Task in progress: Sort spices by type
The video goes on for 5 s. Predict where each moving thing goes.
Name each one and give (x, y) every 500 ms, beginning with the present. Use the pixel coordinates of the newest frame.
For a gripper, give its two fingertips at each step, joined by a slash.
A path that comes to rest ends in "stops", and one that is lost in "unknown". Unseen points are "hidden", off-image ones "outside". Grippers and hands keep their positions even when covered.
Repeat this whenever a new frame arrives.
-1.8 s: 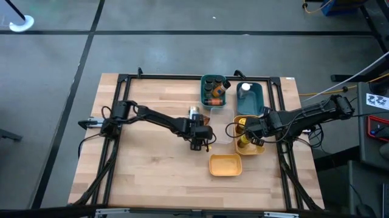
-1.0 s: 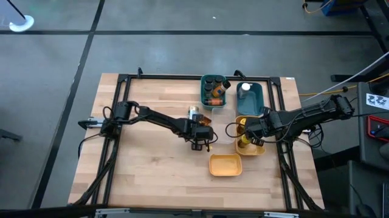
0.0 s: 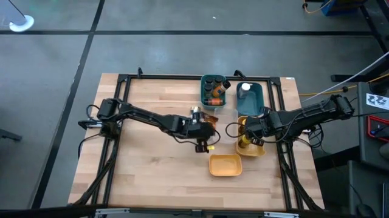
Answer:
red and brown spice packet: (207, 121) (213, 138) (219, 156) (221, 162) stops
robot's left gripper: (209, 130)/(210, 133) (219, 161)/(218, 164) (218, 162)/(217, 167) (219, 160)/(217, 167) (215, 143)/(215, 151) (203, 119)/(206, 126) (191, 106)/(195, 111) (191, 107)/(194, 112) (192, 105)/(196, 110) stops
robot's right gripper: (255, 125)/(255, 125) (255, 126)/(255, 125) (255, 126)/(255, 126) (255, 126)/(255, 126) (254, 124)/(254, 124) (237, 119)/(237, 119) (223, 120)/(223, 120) (219, 123)/(221, 118) stops

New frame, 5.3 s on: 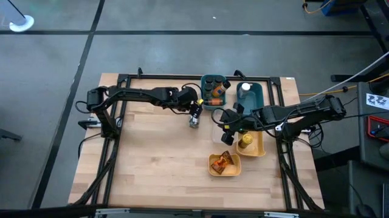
spice jar with silver lid: (195, 117) (195, 117) (195, 118) (196, 118) (196, 118) (196, 118) (196, 119) (197, 118) (198, 118) (200, 118) (207, 121)
robot's left gripper: (191, 104)/(197, 108) (189, 107)/(200, 112) (191, 110)/(202, 115) (192, 113)/(204, 117) (193, 112)/(204, 117) (193, 112)/(203, 118) (194, 111)/(205, 117) (195, 114)/(204, 121) (196, 115)/(203, 120) (198, 116)/(204, 122) (210, 120)/(214, 129)

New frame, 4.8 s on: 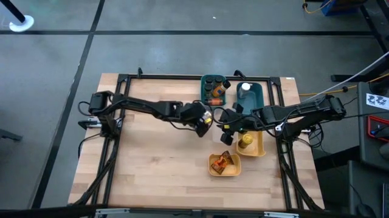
spice jar with silver lid: (204, 118) (212, 124) (218, 126) (227, 130) (228, 131) (229, 129) (229, 128) (230, 126) (228, 125) (226, 125) (225, 125)
robot's left gripper: (203, 117)/(208, 125) (213, 121)/(217, 131) (217, 122)/(221, 133) (227, 125)/(230, 137) (228, 127)/(231, 138) (228, 125)/(231, 136) (229, 125)/(232, 135) (231, 122)/(234, 132) (230, 120)/(234, 130) stops
robot's right gripper: (217, 125)/(219, 121) (223, 125)/(225, 121) (246, 108)/(248, 104) (238, 123)/(240, 119) (232, 124)/(234, 120) (233, 121)/(235, 117) (244, 115)/(246, 111) (241, 118)/(244, 114) (234, 120)/(237, 116) (233, 122)/(235, 118) (237, 118)/(240, 114)

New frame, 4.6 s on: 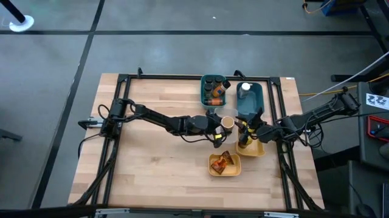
robot's left gripper: (229, 121)/(232, 131) (227, 122)/(230, 132) (225, 120)/(228, 130) (224, 120)/(228, 130) (223, 120)/(227, 130) (225, 119)/(229, 129) (226, 119)/(230, 128) (228, 119)/(231, 129) (227, 118)/(231, 129) (227, 117)/(231, 128) (226, 110)/(230, 123)
robot's right gripper: (233, 122)/(236, 118) (239, 116)/(241, 112) (242, 115)/(244, 111) (241, 117)/(243, 113) (241, 117)/(243, 113) (241, 117)/(243, 113) (241, 117)/(243, 113) (241, 117)/(243, 113) (241, 117)/(243, 113) (241, 117)/(243, 113) (248, 113)/(249, 109)

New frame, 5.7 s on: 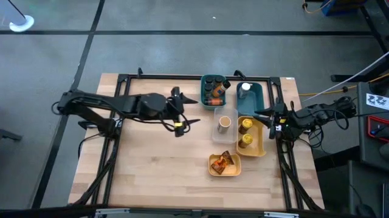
robot's left gripper: (198, 103)/(201, 119) (184, 108)/(186, 122) (167, 114)/(168, 125) (160, 114)/(160, 126) (155, 113)/(155, 126) stops
robot's right gripper: (253, 117)/(254, 113) (249, 120)/(250, 116) (245, 125)/(246, 121) (246, 125)/(247, 122) (246, 125)/(247, 121) (246, 126)/(247, 122) (247, 123)/(248, 119) (246, 128)/(246, 124) (246, 130)/(246, 126) (245, 132)/(245, 127) (244, 116)/(245, 112)

